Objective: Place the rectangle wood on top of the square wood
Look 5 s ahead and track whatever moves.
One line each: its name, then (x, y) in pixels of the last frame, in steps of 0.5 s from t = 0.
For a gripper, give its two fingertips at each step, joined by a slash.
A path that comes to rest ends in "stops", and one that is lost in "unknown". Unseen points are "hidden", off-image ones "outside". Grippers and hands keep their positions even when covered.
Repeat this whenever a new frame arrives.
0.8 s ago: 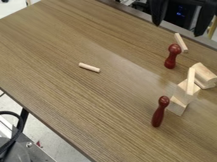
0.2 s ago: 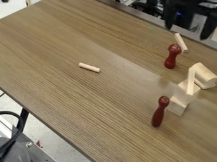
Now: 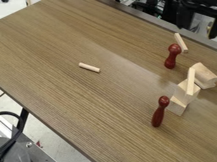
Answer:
light rectangular wooden stick: (181, 43) (181, 43) (181, 43) (181, 43) (181, 43) (181, 43) (180, 41) (187, 24) (203, 12) (213, 39) (204, 65)
black robot gripper: (181, 28)/(210, 39) (178, 32)/(204, 40) (174, 36)/(199, 44) (173, 39)/(197, 46) (173, 42)/(195, 48) (172, 45)/(189, 50) (174, 45)/(182, 48) (181, 29)/(190, 31) (196, 18)/(206, 21) (205, 46)/(215, 49) (197, 70)/(210, 71)

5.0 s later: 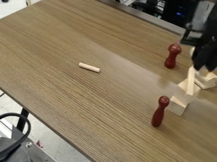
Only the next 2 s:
light rectangular wooden stick: (204, 65) (194, 67) (192, 70) (193, 77) (193, 83)
black robot gripper: (197, 70)/(210, 71) (186, 72)/(198, 75) (185, 74)/(197, 77) (186, 82)/(198, 85) (186, 87)/(198, 91)

